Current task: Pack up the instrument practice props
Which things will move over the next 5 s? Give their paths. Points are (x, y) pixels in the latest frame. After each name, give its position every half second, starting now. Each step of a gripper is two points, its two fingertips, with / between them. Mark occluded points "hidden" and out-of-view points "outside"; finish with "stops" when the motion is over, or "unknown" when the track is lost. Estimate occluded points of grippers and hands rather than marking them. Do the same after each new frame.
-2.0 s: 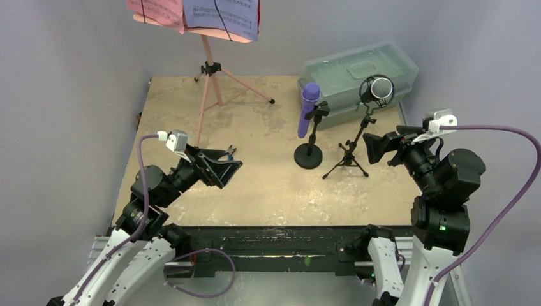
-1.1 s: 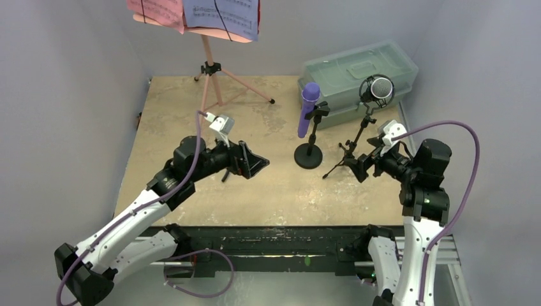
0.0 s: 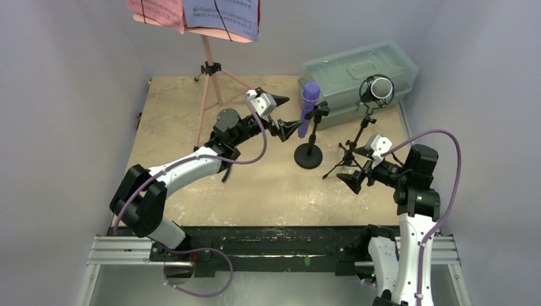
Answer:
purple microphone: (308, 109) (308, 109) (309, 110) (308, 110) (297, 112) (272, 121) (274, 146) (270, 150) (270, 150) (271, 150) (275, 150)
black round-base microphone stand: (311, 140) (311, 140) (311, 140) (311, 140) (304, 142) (281, 154) (277, 169) stops
robot's left gripper: (290, 100)/(304, 121) (304, 97)/(314, 116) (310, 105)/(317, 120) (316, 108)/(319, 114) (303, 108)/(308, 116) (271, 117)/(279, 122) (273, 139)/(282, 145) (270, 144)/(282, 151) (256, 149)/(279, 167) (265, 141)/(285, 157) (275, 142)/(283, 149)

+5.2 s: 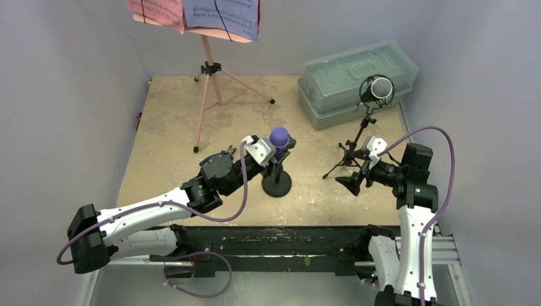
purple microphone: (276, 150) (295, 140) (303, 140) (303, 145) (303, 145) (303, 145) (303, 145) (303, 143) (294, 144) (275, 155) (260, 163)
black round-base microphone stand: (278, 171) (297, 167) (306, 168) stops
robot's left gripper: (281, 141)/(288, 150) (306, 133)/(311, 143) (317, 139)/(320, 148) (307, 133)/(316, 154) (286, 139)/(297, 163) (285, 138)/(296, 162) (297, 131)/(307, 154) (307, 137)/(310, 143) (300, 130)/(303, 138) (277, 144)/(282, 151) (263, 153)/(268, 157)
robot's right gripper: (336, 177)/(349, 155) (337, 178)/(348, 154) (335, 172)/(343, 145) (329, 167)/(333, 138) (320, 159)/(319, 130) (316, 158)/(314, 133) (315, 154)/(314, 134) (315, 149)/(315, 138) (316, 150)/(316, 143) (317, 166)/(321, 138) (325, 177)/(332, 151)

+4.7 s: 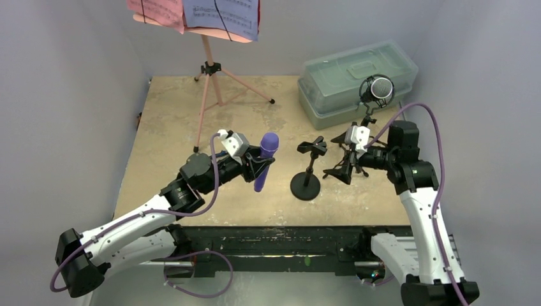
purple microphone: (265, 160) (255, 166) (247, 157) (266, 139) (289, 131) (304, 128) stops
robot's left gripper: (268, 151)/(273, 157) (257, 155)/(263, 159) (246, 145)/(253, 146) (265, 127)/(270, 125) (284, 124)/(290, 118) (281, 126)/(293, 118) (268, 139)/(280, 139) (271, 160)/(281, 176) (289, 153)/(299, 173) (309, 154)/(315, 170) (317, 161)/(317, 163)
robot's right gripper: (323, 170)/(330, 142) (326, 180)/(334, 154) (328, 179)/(337, 154) (329, 178)/(339, 153) (329, 178)/(339, 153) (329, 178)/(340, 153) (329, 178)/(340, 154) (329, 181)/(338, 156) stops

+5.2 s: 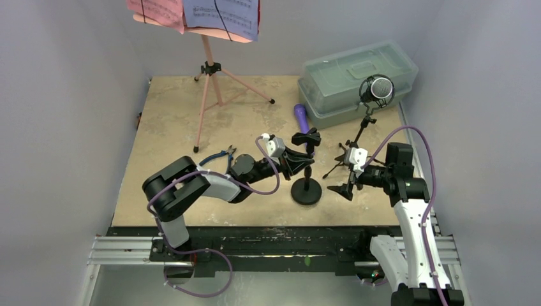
black round-base microphone stand: (307, 170) (311, 180) (316, 179) (320, 175) (320, 172) (320, 174) stops
robot's left gripper: (314, 159)/(314, 160) (312, 165)/(312, 165) (319, 166)/(319, 167) (322, 160)/(322, 161) (320, 156)/(320, 156) (319, 154)/(319, 154) (283, 162)/(299, 180) (301, 168)/(312, 192) (318, 173)/(324, 192) (323, 176)/(326, 186) (322, 177)/(323, 180)
robot's right gripper: (327, 186)/(334, 160) (322, 195)/(325, 169) (317, 197)/(317, 172) (316, 193)/(316, 171) (316, 189)/(316, 173) (315, 182)/(315, 179) (317, 186)/(317, 183) stops

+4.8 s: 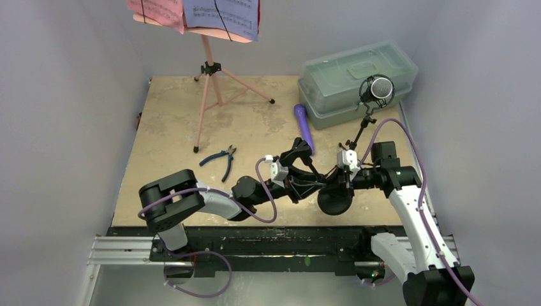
black round-base microphone stand: (320, 179) (319, 175) (319, 170) (318, 168) (317, 177) (318, 180) (319, 181) (320, 180) (321, 177) (323, 173) (323, 172)
robot's left gripper: (324, 179)/(325, 182) (318, 169)/(321, 170) (317, 161)/(320, 160) (305, 162)/(326, 163) (288, 188)/(300, 210) (309, 180)/(319, 203) (313, 178)/(320, 193) (320, 177)/(324, 187) (318, 172)/(324, 186) (325, 167)/(330, 177) (328, 169)/(331, 175)
robot's right gripper: (318, 190)/(318, 187) (317, 180)/(318, 177) (318, 171)/(319, 168) (319, 178)/(320, 174) (318, 186)/(318, 183) (318, 189)/(318, 186) (318, 191)/(318, 187) (319, 188)/(319, 184) (322, 182)/(322, 178) stops

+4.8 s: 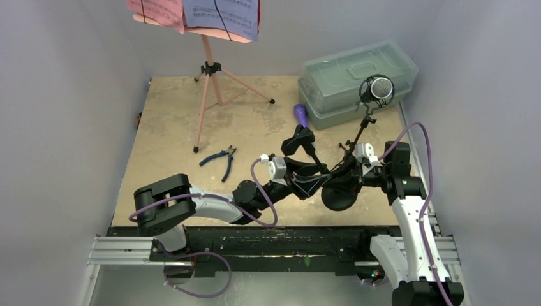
black round-base microphone stand: (323, 172) (323, 172) (322, 167) (323, 163) (323, 162) (323, 168) (322, 172) (322, 172) (323, 173) (324, 171) (327, 158)
robot's left gripper: (327, 167)/(331, 174) (328, 169)/(330, 173) (324, 164)/(328, 165) (323, 157)/(328, 155) (308, 164)/(330, 164) (294, 170)/(306, 186) (308, 171)/(317, 189) (319, 168)/(326, 187) (325, 171)/(327, 178) (327, 169)/(329, 173) (328, 156)/(333, 156)
robot's right gripper: (321, 183)/(321, 179) (322, 183)/(322, 179) (322, 178)/(323, 175) (324, 169)/(325, 166) (324, 171)/(325, 168) (322, 180)/(323, 177) (322, 182)/(322, 179) (322, 182)/(322, 179) (322, 183)/(322, 179) (322, 182)/(323, 178) (324, 170)/(325, 167)

